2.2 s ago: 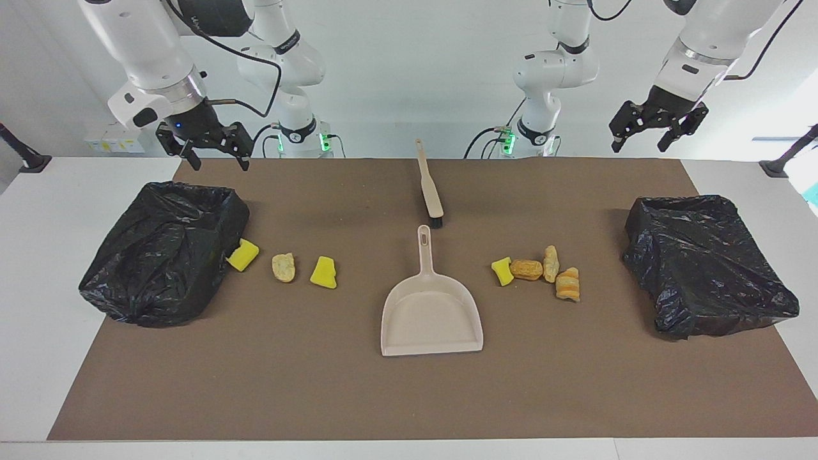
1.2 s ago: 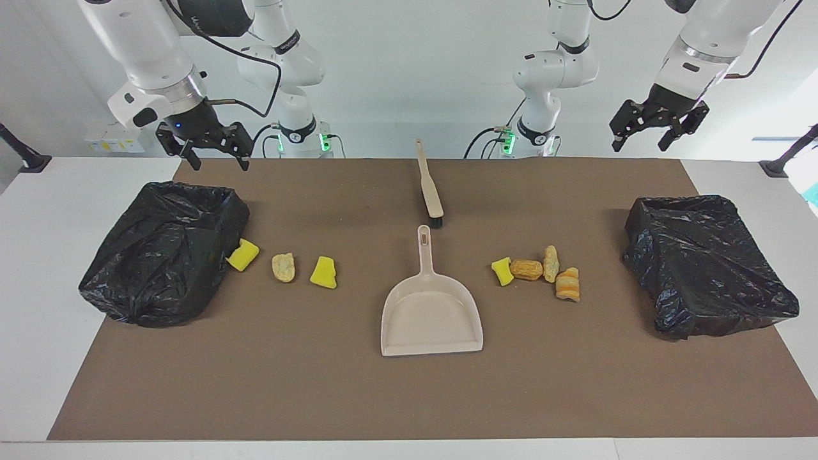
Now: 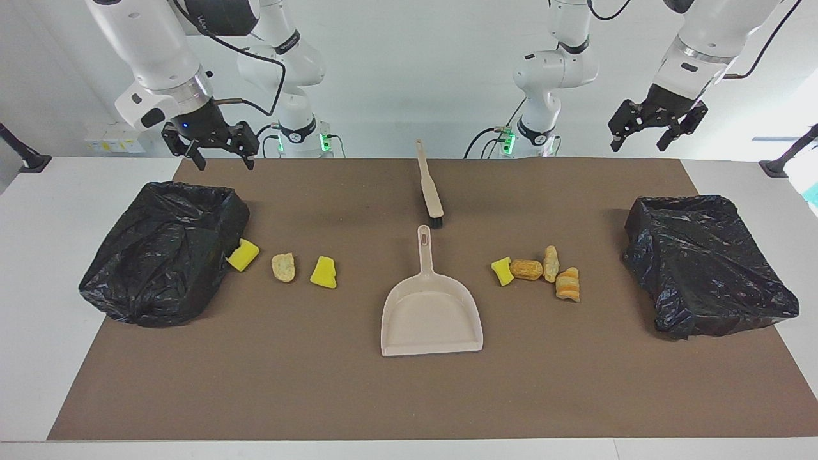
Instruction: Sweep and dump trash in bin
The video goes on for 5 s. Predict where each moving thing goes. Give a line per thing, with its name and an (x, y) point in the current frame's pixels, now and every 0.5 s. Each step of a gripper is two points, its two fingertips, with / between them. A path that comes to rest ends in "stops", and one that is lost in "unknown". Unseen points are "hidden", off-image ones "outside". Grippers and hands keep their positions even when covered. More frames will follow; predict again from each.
beige dustpan: (431, 304) (431, 304) (431, 304) (431, 304) (431, 304) (431, 304) (431, 304) (430, 306) (411, 309) (386, 301) (378, 294)
robot's left gripper: (617, 148)/(660, 147) (586, 148)/(628, 148) (520, 141)/(558, 141) (475, 133)/(509, 137) (442, 148)/(474, 150) (417, 164)/(446, 164) (412, 166)/(440, 164) (410, 171)/(438, 169) (411, 167)/(440, 164) (420, 167)/(428, 167) (426, 163)/(435, 163)
robot's right gripper: (204, 167)/(249, 167) (255, 198)/(299, 194) (302, 227)/(343, 221) (357, 257)/(395, 253) (404, 261)/(439, 258) (413, 261)/(436, 258) (414, 259)/(435, 257) (416, 259)/(427, 258) (387, 255)/(399, 252) (347, 249)/(359, 243) (327, 251)/(337, 243)

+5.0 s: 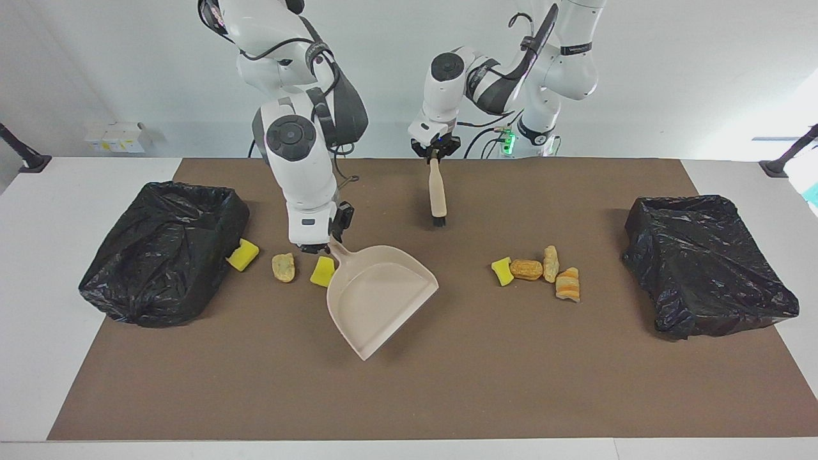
beige dustpan: (377, 294) (372, 278) (373, 265) (383, 253) (388, 248) (386, 250) (388, 250) (392, 251) stops
beige hand brush: (437, 187) (508, 200) (590, 226) (623, 255) (601, 267) (567, 261) (536, 250) (504, 245) (470, 236) (455, 234) (471, 228)
small yellow sponge piece: (502, 271) (502, 271) (502, 271) (502, 271) (501, 271) (498, 271) (493, 273) (468, 268) (437, 263) (405, 259) (389, 258)
brown bread roll: (525, 270) (525, 270) (525, 270) (525, 270) (524, 269) (517, 264) (499, 255) (468, 249) (438, 242) (420, 234) (416, 229)
pale bread wedge: (551, 263) (551, 263) (551, 263) (551, 263) (550, 263) (541, 255) (516, 241) (483, 233) (456, 228) (443, 230) (443, 234)
striped croissant piece: (567, 285) (567, 285) (567, 285) (567, 285) (566, 284) (552, 278) (523, 268) (489, 262) (456, 256) (424, 255) (408, 257)
robot's left gripper: (428, 162)/(436, 162) (488, 160)/(497, 160) (575, 191)/(585, 191) (620, 225)/(630, 225) (591, 238)/(601, 239) (560, 230)/(569, 230) (522, 221)/(531, 220) (490, 215)/(499, 214) (456, 206)/(464, 206) (437, 207)/(446, 208) (459, 205)/(467, 204)
robot's right gripper: (327, 251)/(337, 242) (323, 246)/(329, 236) (329, 254)/(332, 244) (333, 248)/(334, 238) (343, 245)/(344, 235) (340, 246)/(340, 236) (344, 244)/(346, 234) (347, 245)/(348, 235) (351, 246)/(353, 237) stops

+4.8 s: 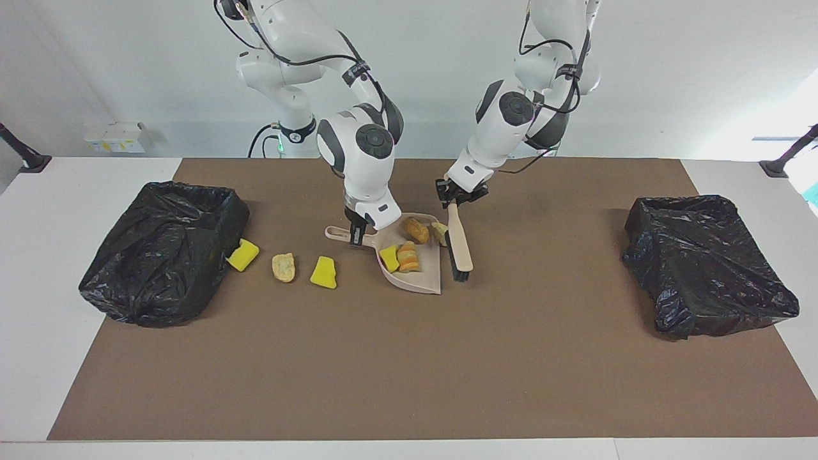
beige dustpan: (397, 253) (397, 253) (397, 253) (397, 253) (388, 253) (366, 250) (310, 246) (239, 238) (158, 227) (125, 228) (113, 218)
beige hand brush: (458, 236) (486, 219) (464, 212) (446, 209) (455, 211) (482, 204) (458, 204) (446, 205) (446, 207) stops
small yellow sponge piece: (389, 258) (389, 258) (388, 258) (388, 258) (379, 259) (357, 258) (300, 254) (226, 245) (144, 233) (108, 227) (127, 223)
brown bread roll: (415, 230) (417, 229) (414, 229) (404, 230) (392, 232) (369, 228) (317, 221) (249, 213) (170, 202) (142, 201) (159, 205)
pale bread wedge: (442, 234) (445, 235) (442, 235) (430, 232) (418, 232) (396, 227) (345, 222) (278, 216) (201, 207) (170, 212) (185, 222)
striped croissant piece: (408, 257) (408, 257) (407, 257) (407, 257) (398, 258) (377, 256) (323, 252) (250, 245) (169, 233) (132, 234) (150, 243)
robot's left gripper: (444, 207)/(453, 207) (472, 191)/(480, 190) (451, 182)/(459, 182) (434, 181)/(443, 182) (455, 187)/(464, 188) (477, 175)/(486, 174) (446, 177)/(454, 177) (434, 180)/(442, 180) (434, 181)/(442, 181) (433, 182)/(445, 182) (428, 183)/(456, 181)
robot's right gripper: (354, 246)/(356, 236) (354, 246)/(356, 236) (355, 246)/(356, 236) (354, 246)/(356, 237) (345, 250)/(347, 240) (319, 249)/(321, 238) (257, 245)/(259, 234) (185, 229)/(191, 217) (87, 213)/(93, 202) (55, 194)/(66, 185) (51, 174)/(64, 165)

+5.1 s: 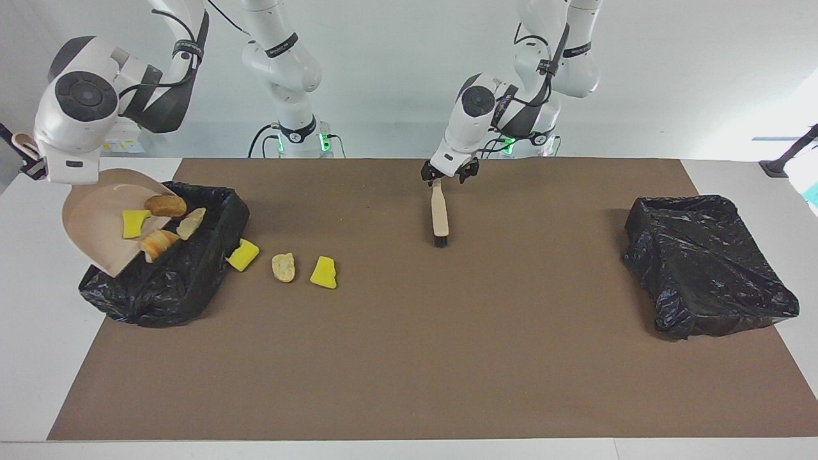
beige dustpan: (111, 215) (103, 213) (130, 216) (182, 228) (234, 243) (290, 258) (355, 274) (409, 291) (429, 305) stops
small yellow sponge piece: (134, 222) (148, 236) hidden hidden (155, 241) stops
brown bread roll: (165, 206) (185, 208) hidden hidden (194, 208) stops
pale bread wedge: (190, 224) (202, 221) hidden hidden hidden (207, 220) stops
striped croissant piece: (157, 245) (169, 252) stops
robot's left gripper: (430, 185)/(458, 182) (458, 202)/(488, 197) (526, 208)/(559, 207) (580, 189)/(618, 190) (605, 143)/(646, 143) (615, 146)/(657, 146) stops
robot's right gripper: (46, 170)/(59, 161) (38, 168)/(51, 158) (53, 170)/(64, 160) (118, 185)/(128, 175) (192, 190)/(205, 183) (269, 198)/(283, 196) (346, 217)/(358, 217) (412, 236)/(424, 236) (422, 259)/(434, 259) (410, 257)/(445, 257) (405, 218)/(441, 217)

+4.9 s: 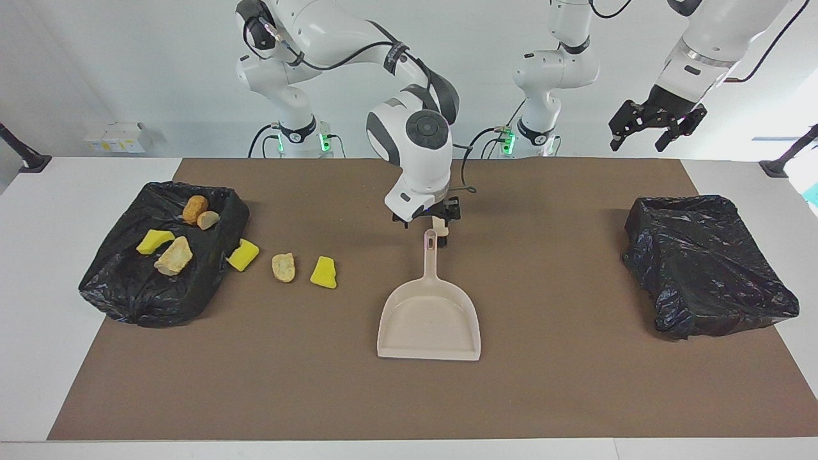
beige hand brush: (438, 207) (438, 207) (438, 207) (438, 207) (438, 207) (437, 203) (409, 187) (347, 189) (288, 211) (252, 229) (263, 238)
robot's left gripper: (616, 147)/(658, 148) (616, 147)/(658, 148) (616, 147)/(658, 148) (616, 147)/(658, 148) (616, 147)/(658, 148) (616, 147)/(658, 148) (622, 158)/(665, 158) (552, 208)/(593, 207) (469, 253)/(507, 252) (423, 261)/(460, 262) (417, 257)/(451, 259)
robot's right gripper: (408, 227)/(444, 226) (407, 195)/(441, 193) (422, 181)/(453, 180) (423, 179)/(448, 178) (425, 179)/(445, 179) (431, 175)/(439, 175) (412, 152)/(421, 154) (361, 152)/(370, 156) (292, 178)/(300, 182) (264, 194)/(273, 198) (271, 204)/(280, 206)

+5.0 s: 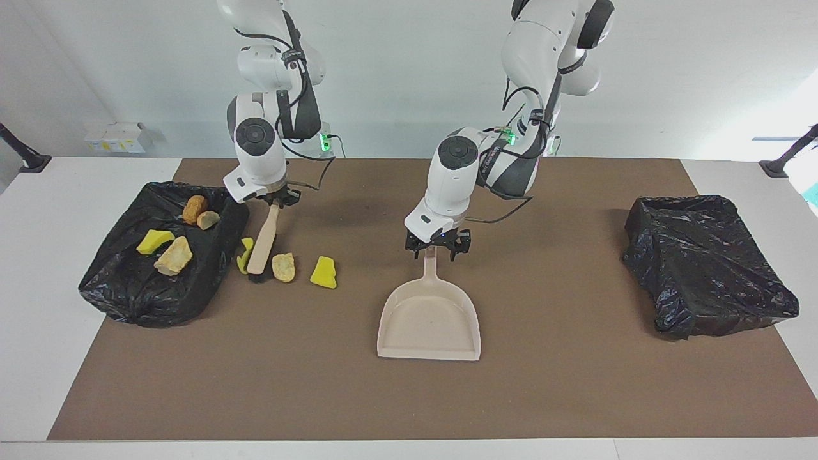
beige dustpan: (429, 309) (436, 313) (459, 299) (474, 286) (484, 274) (477, 267) (458, 262) stops
beige hand brush: (265, 239) (296, 239) (291, 235) (281, 236) (266, 242) (278, 246) (292, 249) (306, 255) (331, 262) (373, 262) (399, 250)
yellow and green sponge piece: (245, 256) (280, 258) (295, 252) (301, 250) (301, 250) (302, 250) (310, 250) (324, 255) (347, 263) (384, 260) (408, 254)
round pale bread piece: (284, 267) (314, 268) (315, 267) (316, 266) (316, 266) (316, 266) (321, 267) (334, 272) (360, 280) (397, 282) (419, 276)
yellow sponge wedge: (323, 272) (331, 271) (335, 270) (337, 270) (337, 270) (337, 270) (339, 275) (348, 282) (373, 291) (398, 302) (421, 298)
robot's left gripper: (417, 257)/(450, 259) (435, 262)/(447, 263) (476, 244)/(488, 248) (525, 234)/(536, 243) (540, 242)/(546, 252) (524, 241)/(529, 251) (499, 237)/(504, 246) stops
robot's right gripper: (273, 204)/(282, 206) (293, 204)/(301, 203) (289, 195)/(298, 193) (261, 197)/(270, 196) (264, 208)/(273, 208) (280, 211)/(289, 212) (294, 212)/(303, 213) (309, 219)/(318, 220) (328, 228)/(337, 228) (362, 229)/(371, 228) (401, 213)/(409, 211)

